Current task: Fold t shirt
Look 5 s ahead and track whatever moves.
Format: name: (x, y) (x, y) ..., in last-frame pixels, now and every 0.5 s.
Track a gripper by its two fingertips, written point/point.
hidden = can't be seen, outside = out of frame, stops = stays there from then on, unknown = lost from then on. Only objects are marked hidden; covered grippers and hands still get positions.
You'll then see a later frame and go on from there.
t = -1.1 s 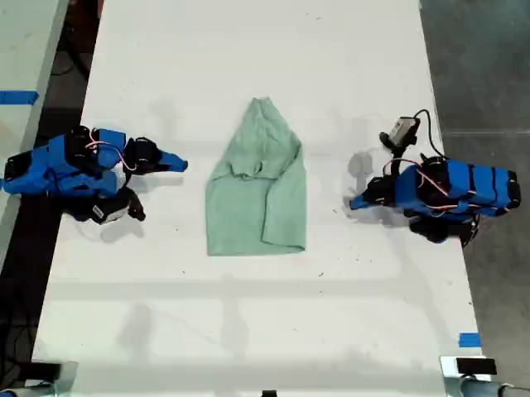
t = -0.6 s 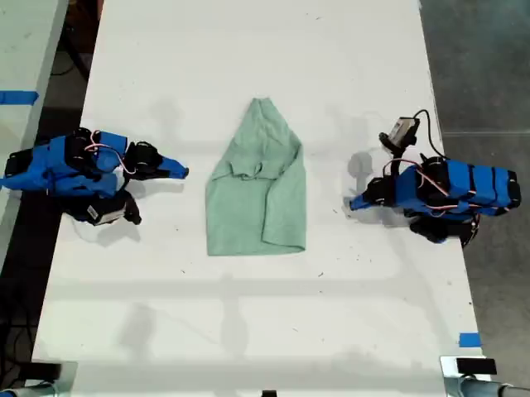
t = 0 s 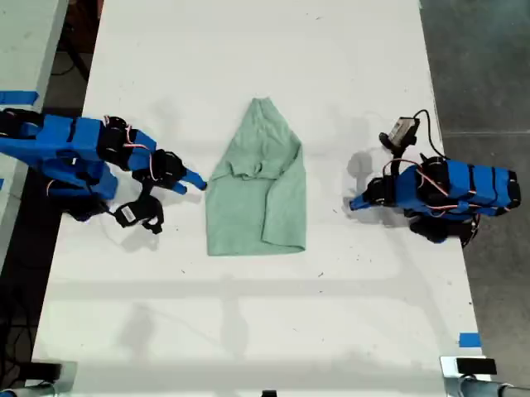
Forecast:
robot's left gripper: (194, 191)/(204, 189) (212, 224)/(224, 223) (215, 225)/(216, 225) (225, 214)/(226, 214) (267, 224)/(267, 224) (270, 214)/(285, 218) (246, 157)/(258, 157) (189, 159)/(189, 158) (184, 176)/(184, 176) stops

